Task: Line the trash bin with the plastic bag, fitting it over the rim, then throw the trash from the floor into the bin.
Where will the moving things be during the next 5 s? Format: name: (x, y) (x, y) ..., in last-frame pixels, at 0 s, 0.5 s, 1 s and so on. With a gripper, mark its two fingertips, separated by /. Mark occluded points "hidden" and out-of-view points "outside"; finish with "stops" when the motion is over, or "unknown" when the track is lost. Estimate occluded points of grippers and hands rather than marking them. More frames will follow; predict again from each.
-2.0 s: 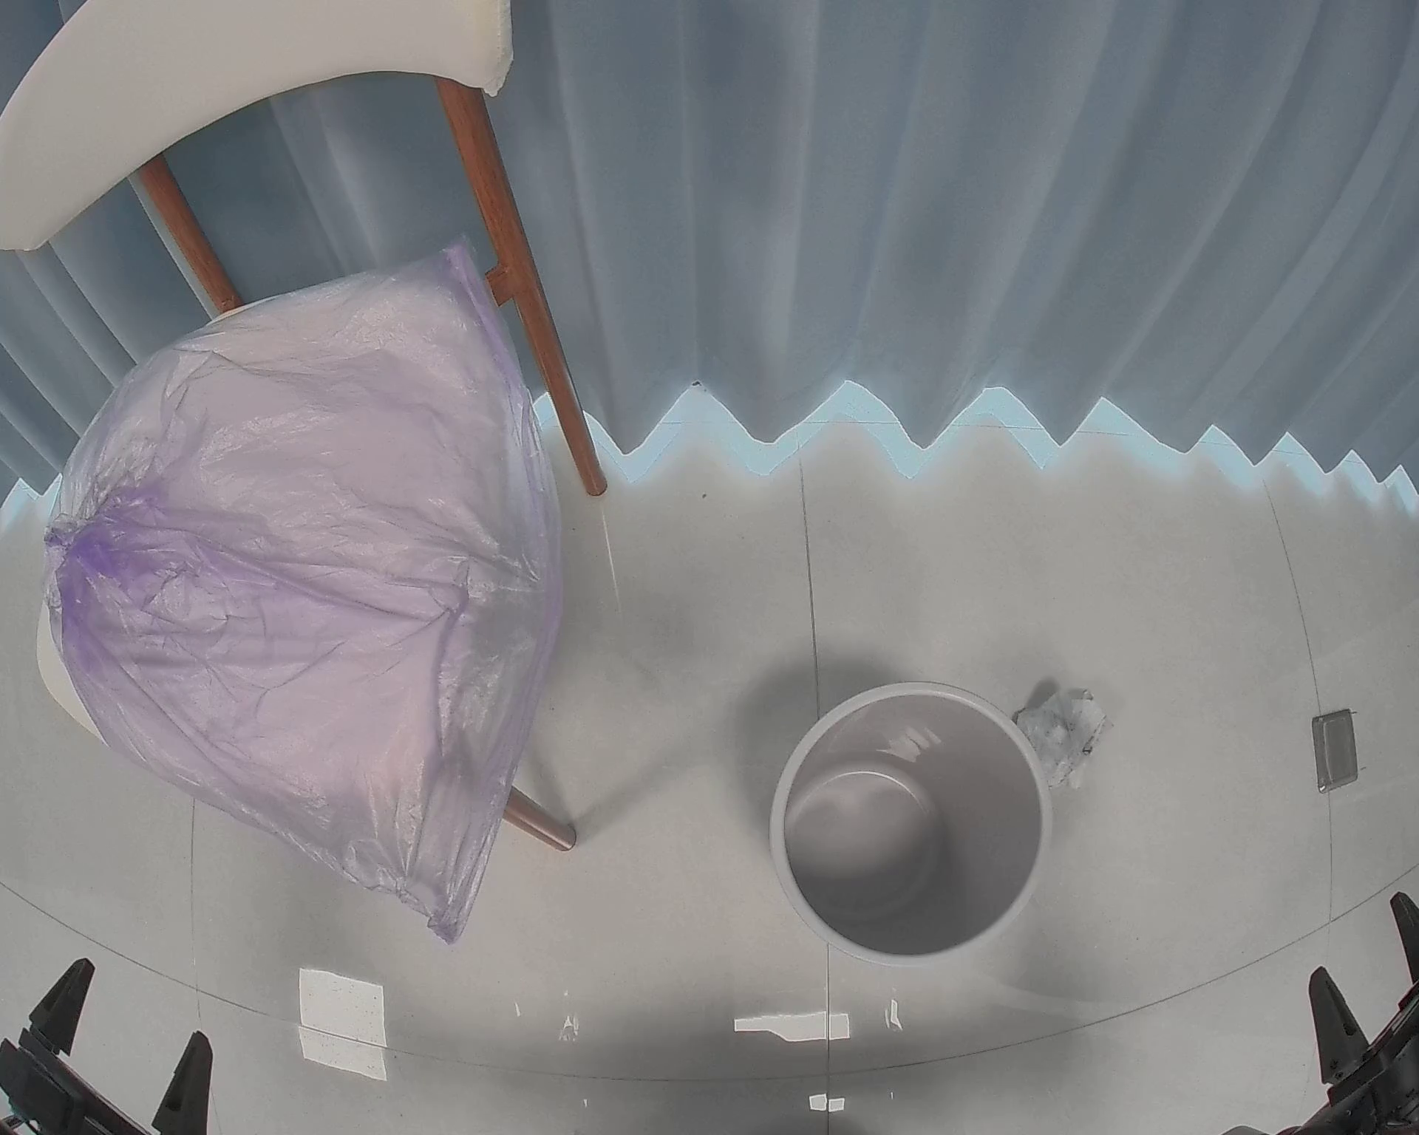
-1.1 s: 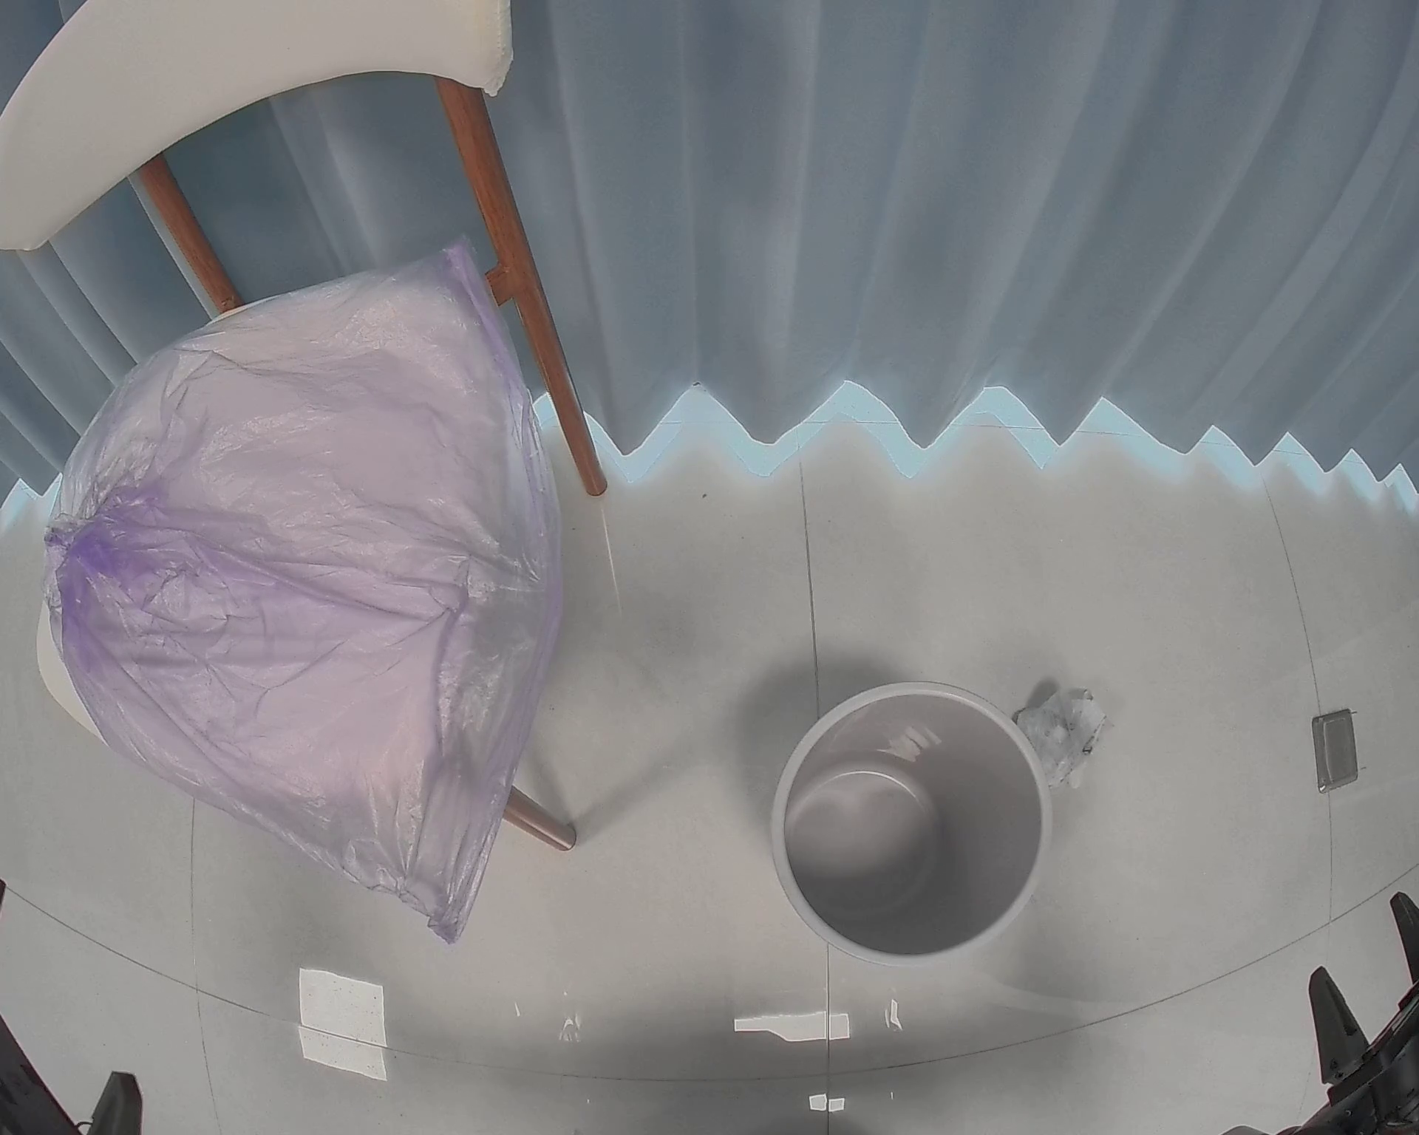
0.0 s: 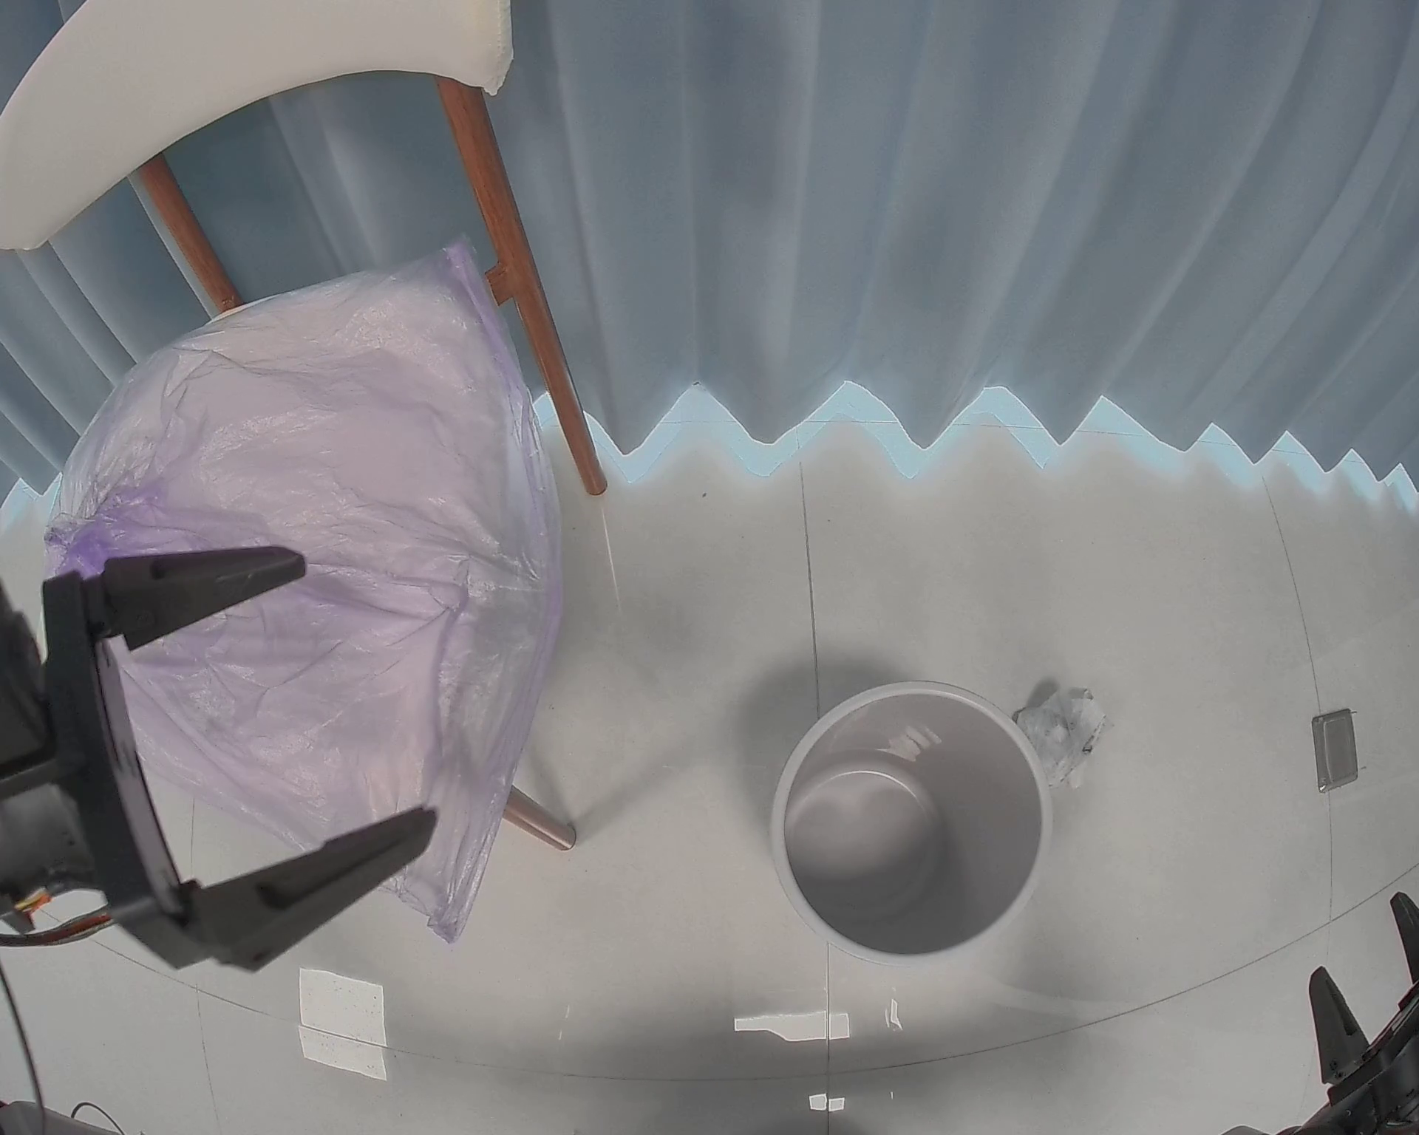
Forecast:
purple plastic bag: (324, 567) (324, 567) (324, 567) (324, 567) (321, 566) (311, 567) (298, 557) (285, 545) (269, 556) (239, 578) (216, 595)
robot's left gripper: (302, 564)/(424, 813) (379, 493)/(547, 638) (527, 437)/(655, 567) (489, 477)/(569, 598) (470, 495)/(542, 610) (476, 545)/(480, 550) (459, 465)/(465, 471) (427, 443)/(433, 451) (412, 523)/(416, 532) (319, 548)/(324, 556) (242, 617)/(246, 626)

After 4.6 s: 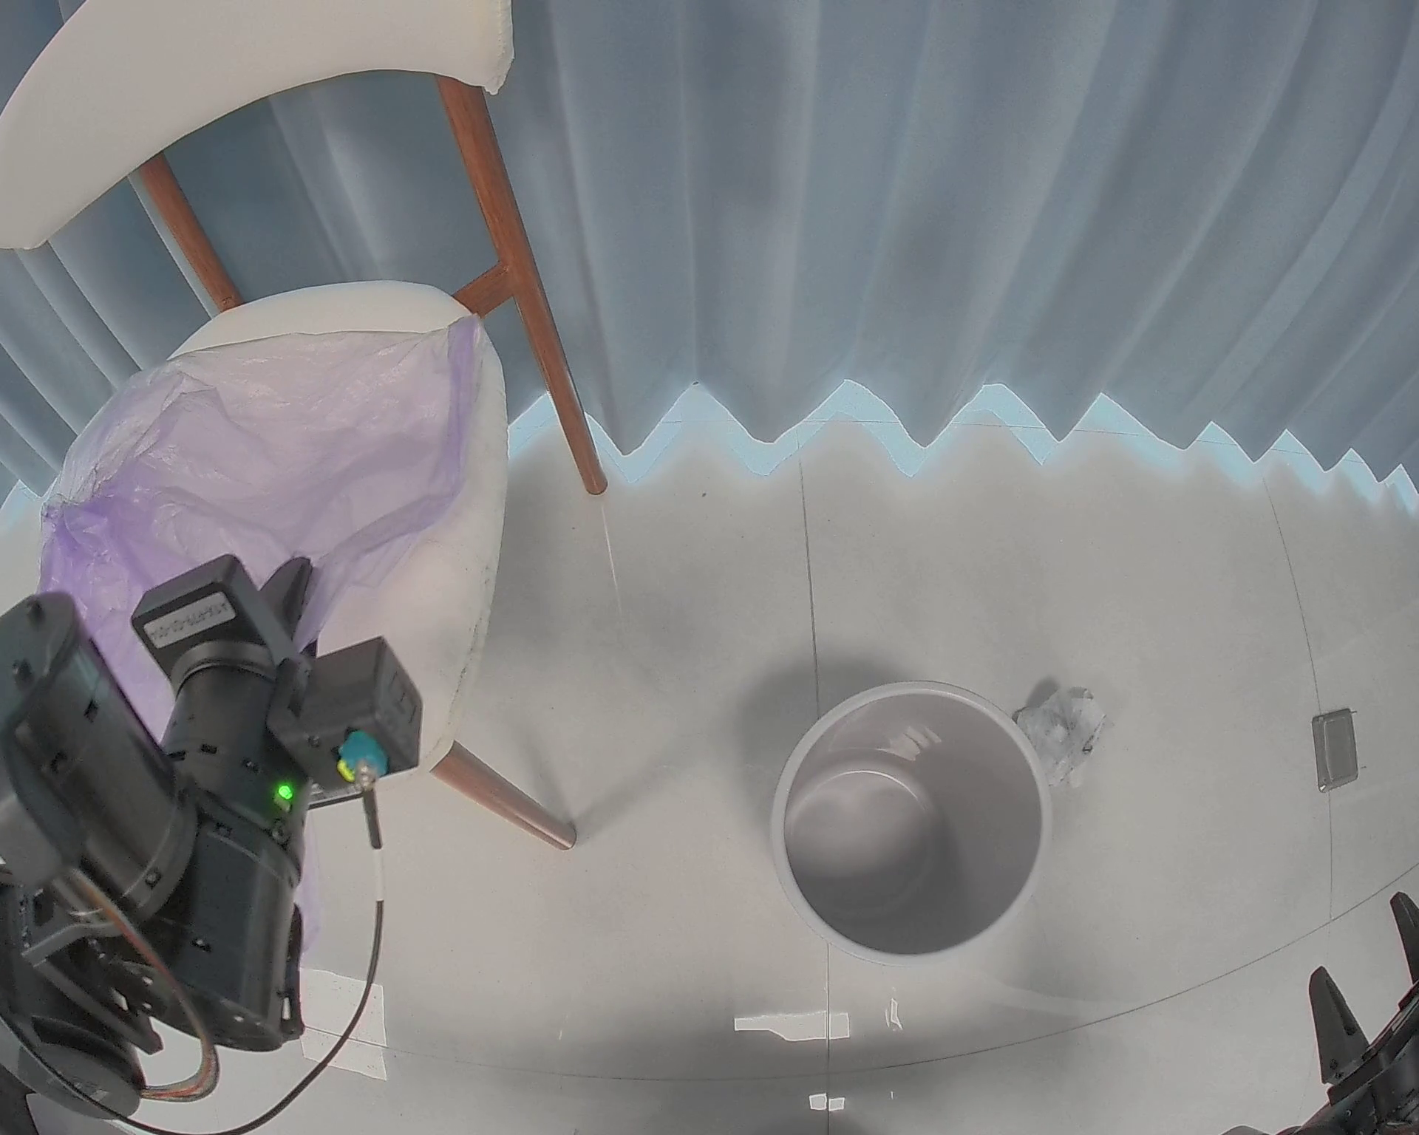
purple plastic bag: (233, 583) (212, 599) (191, 614) (232, 624) (273, 634) (319, 565) (325, 548) (421, 574) (478, 584) (539, 645) (595, 740)
robot's left gripper: (297, 574)/(302, 582) (231, 640)/(236, 649) (191, 733)/(195, 741) (264, 790)/(269, 799) (301, 767)/(304, 777) (305, 642)/(298, 653) (266, 456)/(260, 458) (495, 544)/(494, 549) (601, 655)/(603, 661) (608, 762)/(610, 771) (577, 781)/(579, 786)

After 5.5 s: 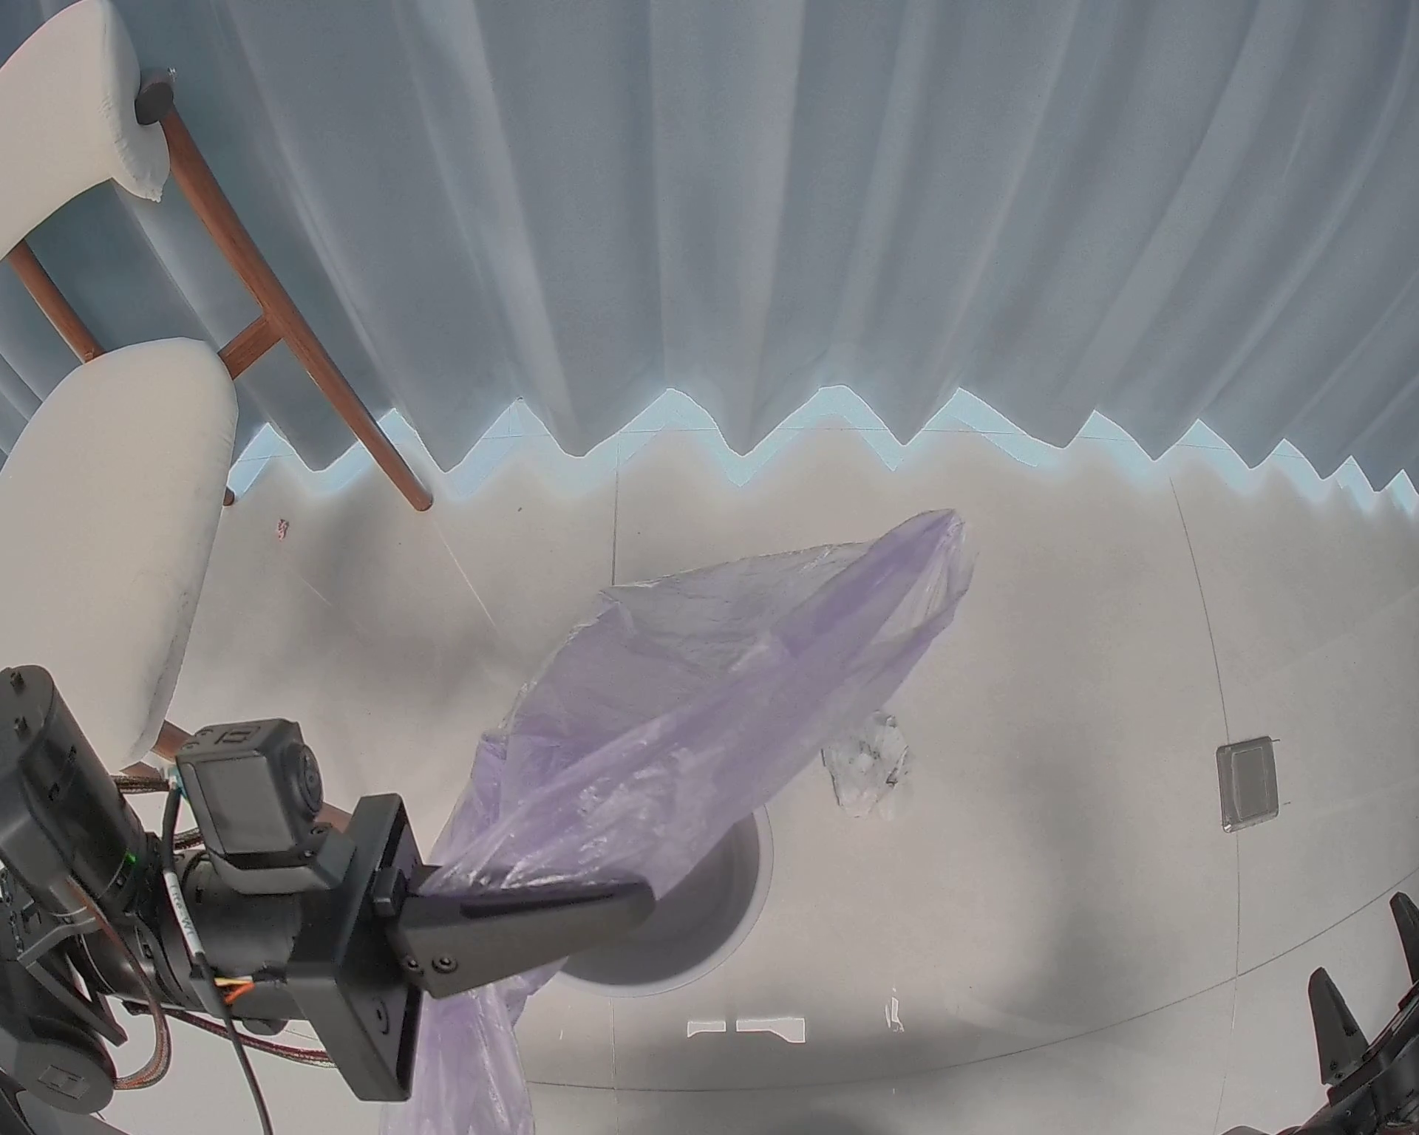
purple plastic bag: (645, 771) (718, 834) (659, 838) (599, 842) (572, 858) (598, 898) (628, 905) (633, 888) (612, 861) (592, 846) (580, 855)
robot's left gripper: (642, 892)/(644, 900) (670, 988)/(672, 998) (578, 845)/(581, 850) (477, 640)/(480, 642) (547, 806)/(551, 812) (569, 884)/(573, 889) (588, 961)/(591, 968) (543, 966)/(544, 975) (515, 902)/(516, 910) (511, 874)/(512, 882) (520, 882)/(521, 889)
robot's right gripper: (1314, 980)/(1388, 908) (1314, 980)/(1388, 908) (1314, 980)/(1388, 907) (1314, 980)/(1388, 907) (1313, 981)/(1389, 907) (1313, 982)/(1388, 907) outside (1306, 856)/(1307, 807) (1013, 851)/(1071, 830) (871, 743)/(887, 746) (760, 749)/(765, 750)

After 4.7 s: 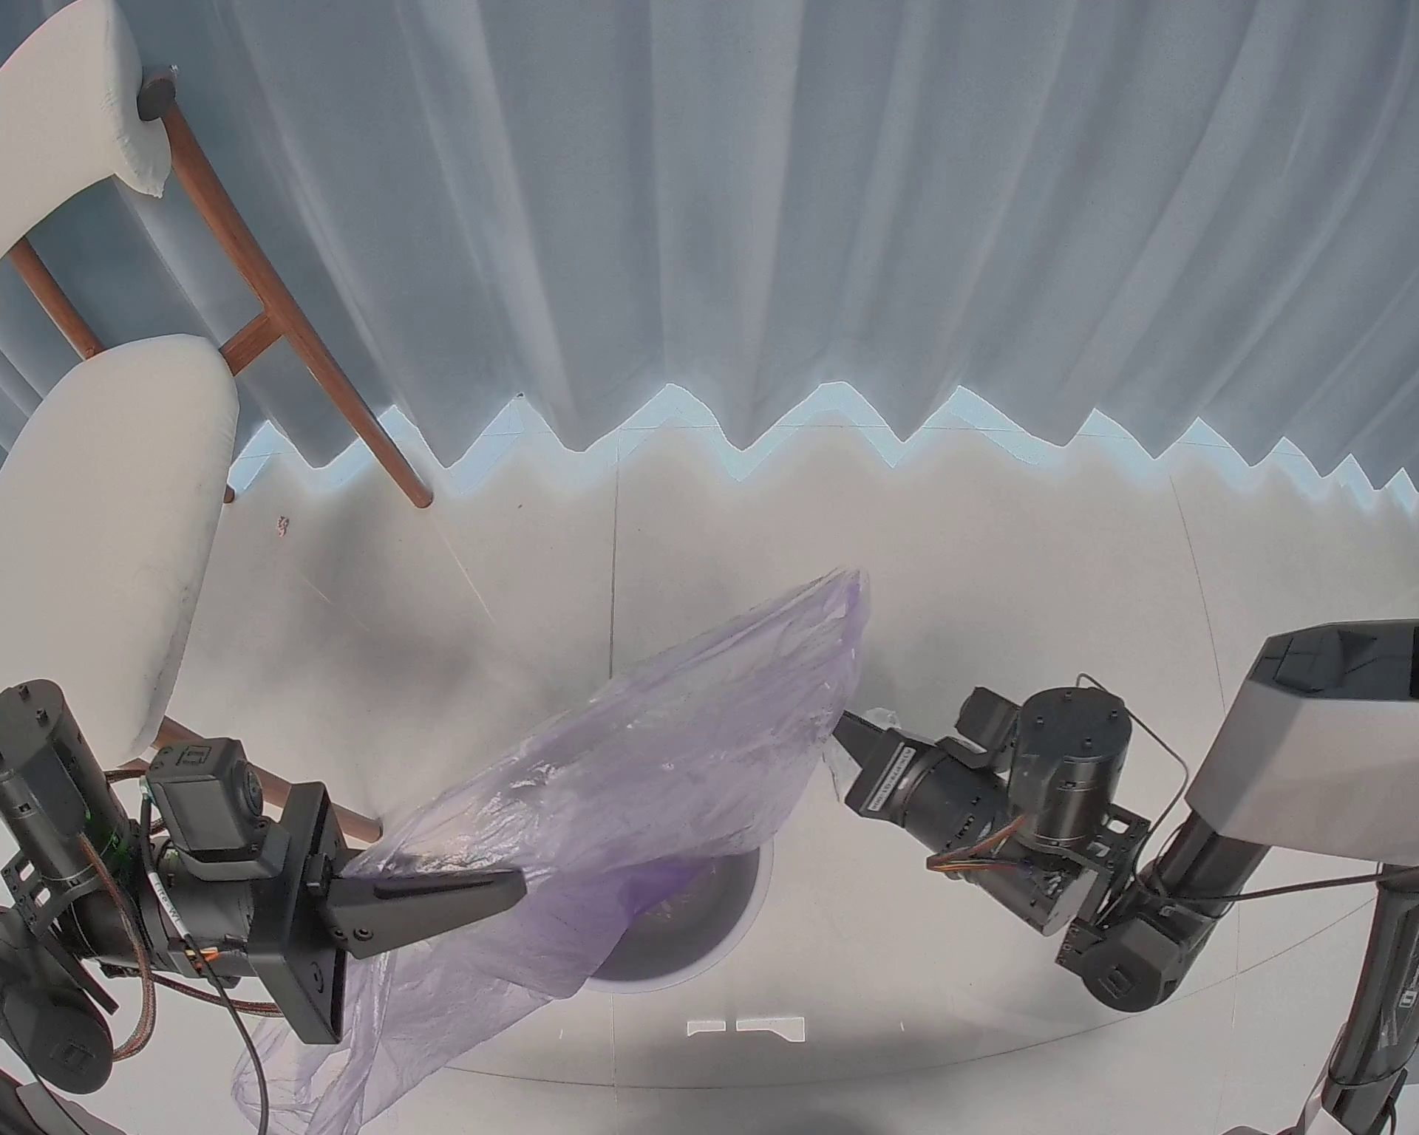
purple plastic bag: (588, 845) (574, 862) (528, 924) (554, 882) (556, 840) (576, 818) (598, 818) (611, 822) (625, 844) (643, 892) (656, 931)
robot's left gripper: (515, 877)/(516, 885) (523, 878)/(524, 885) (542, 866)/(544, 872) (546, 825)/(548, 830) (546, 729)/(548, 731) (576, 733)/(579, 734) (570, 753)/(572, 755) (561, 788)/(565, 791) (558, 902)/(561, 908) (597, 1001)/(600, 1009) (612, 1021)/(614, 1029)
robot's right gripper: (831, 728)/(837, 730) (690, 811)/(696, 812) (595, 936)/(601, 935) (735, 1010)/(741, 1008) (569, 1078)/(575, 1074) (458, 1026)/(464, 1023) (569, 860)/(575, 859) (564, 1067)/(570, 1064) (748, 1026)/(754, 1022) (794, 903)/(886, 920) (757, 956)/(885, 980)

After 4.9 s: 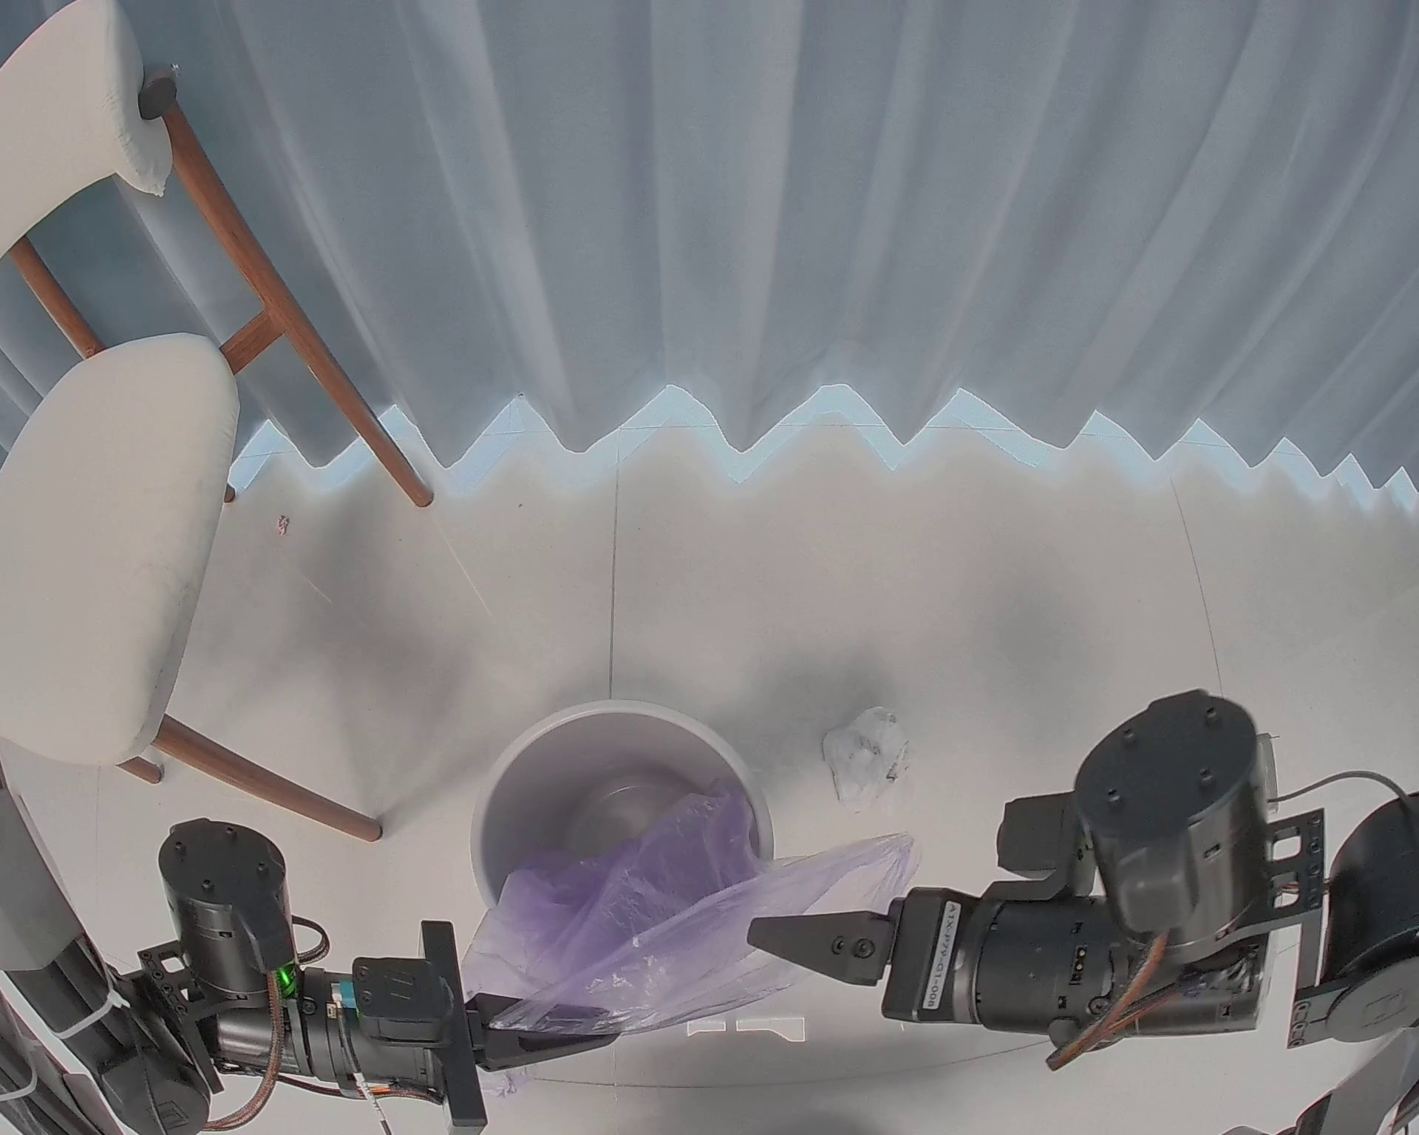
purple plastic bag: (656, 931) (654, 929) (650, 924) (653, 915) (650, 902) (643, 902) (658, 890) (673, 878) (673, 882) (670, 889) (666, 896)
robot's left gripper: (612, 1021)/(615, 1029) (610, 1018)/(612, 1026) (603, 1012)/(606, 1020) (593, 992)/(596, 1000) (578, 977)/(581, 986) (579, 986)/(582, 994) (579, 985)/(582, 992) (601, 944)/(605, 951) (599, 912)/(662, 1038) (502, 995)/(583, 1098) (407, 952)/(499, 1029)
robot's right gripper: (756, 947)/(884, 966) (761, 917)/(885, 958) (780, 911)/(902, 954) (772, 965)/(898, 999) (751, 911)/(877, 950) (790, 846)/(811, 853) (758, 788)/(764, 790) (791, 855)/(796, 853) (773, 906)/(778, 903) (789, 881)/(795, 878) (820, 823)/(826, 821)

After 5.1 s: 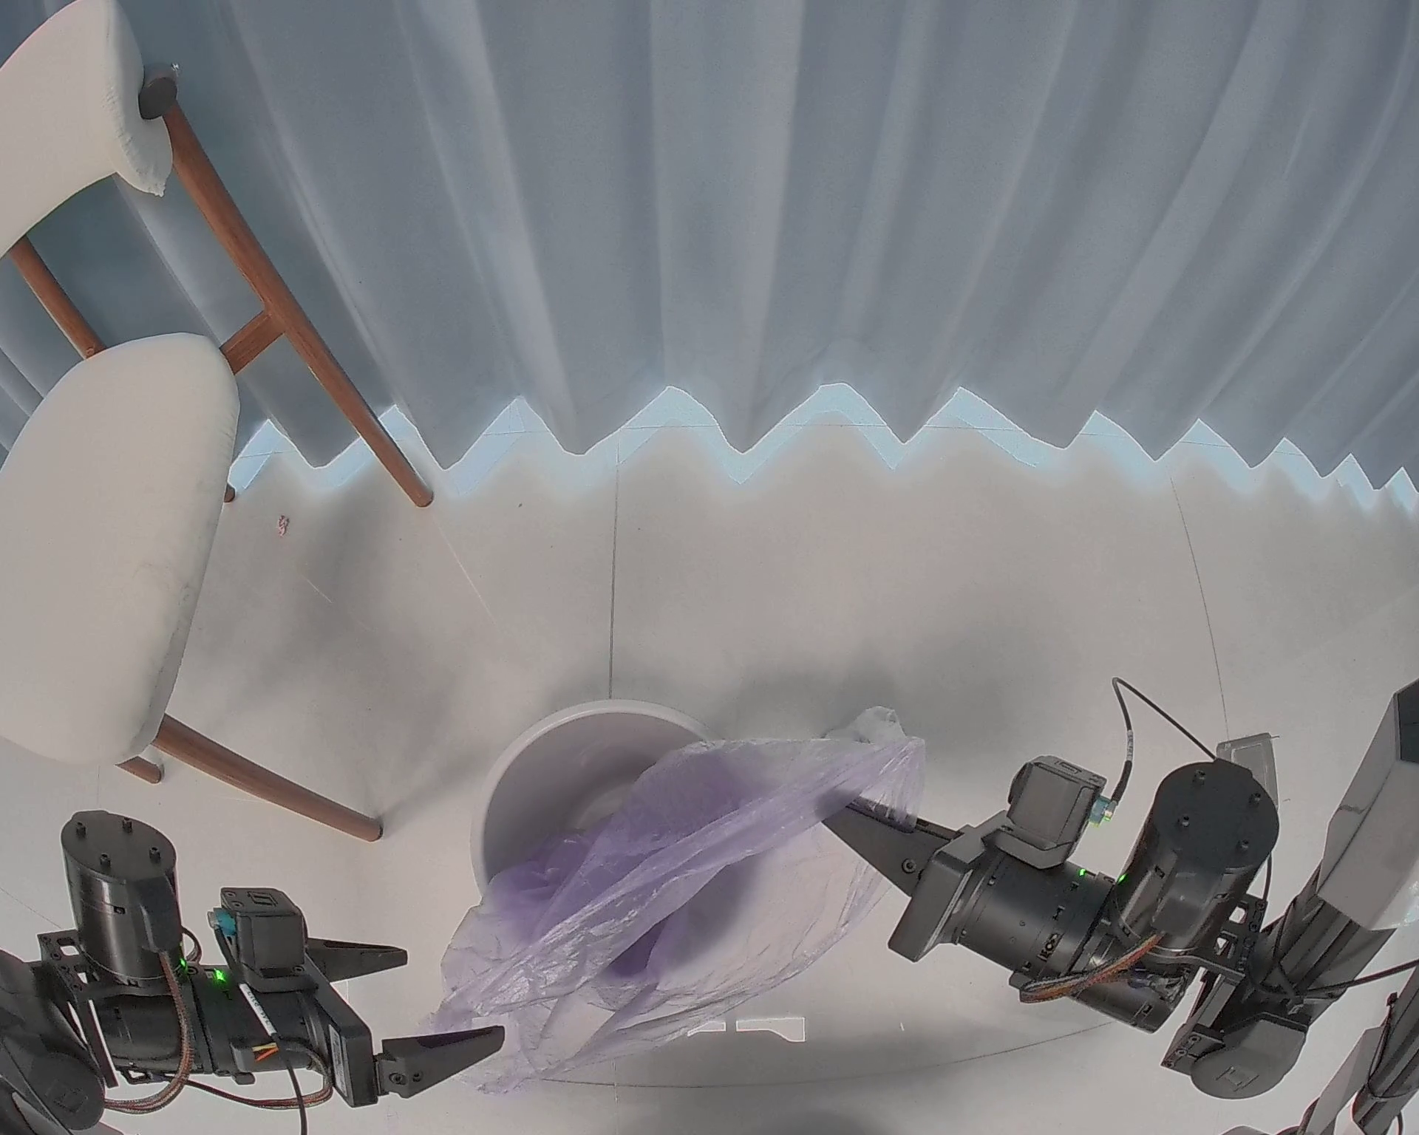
purple plastic bag: (665, 898) (669, 892) (664, 897) (657, 903) (657, 912) (683, 927) (707, 913) (717, 872) (722, 873) (723, 861) (723, 858)
robot's left gripper: (407, 958)/(499, 1034) (408, 973)/(502, 1043) (455, 957)/(473, 968) (462, 919)/(467, 921) (452, 875)/(456, 878) (445, 855)/(449, 857) (517, 893)/(522, 895) (525, 866)/(530, 867) (535, 899)/(539, 900) (547, 880)/(552, 880) (551, 881)/(555, 881)
robot's right gripper: (823, 817)/(828, 816) (828, 798)/(833, 797) (824, 807)/(830, 806) (814, 833)/(820, 831) (803, 878)/(809, 877) (807, 878)/(812, 876) (846, 820)/(852, 819) (875, 763)/(880, 763) (888, 773)/(893, 774) (896, 760)/(901, 761) (892, 761)/(896, 763)

